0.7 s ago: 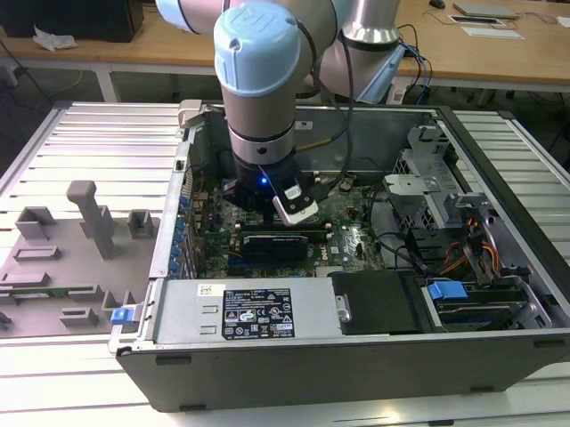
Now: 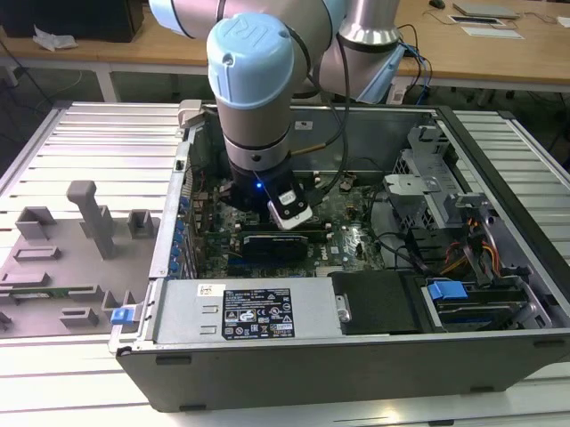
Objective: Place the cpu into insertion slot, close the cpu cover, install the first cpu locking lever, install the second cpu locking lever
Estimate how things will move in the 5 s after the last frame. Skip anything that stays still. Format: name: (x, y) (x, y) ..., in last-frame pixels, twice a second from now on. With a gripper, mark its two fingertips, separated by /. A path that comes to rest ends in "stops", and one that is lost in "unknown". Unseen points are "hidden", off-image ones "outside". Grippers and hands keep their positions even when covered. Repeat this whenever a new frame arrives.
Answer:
gripper: (265, 219)/(265, 219) (265, 220)/(264, 220) (264, 222)/(263, 222) (264, 220)/(264, 220) (264, 218)/(264, 218) (265, 215)/(264, 215) (277, 217)/(276, 217) (285, 218)/(285, 218) (287, 212)/(287, 212) (287, 204)/(287, 204) (287, 200)/(287, 200)

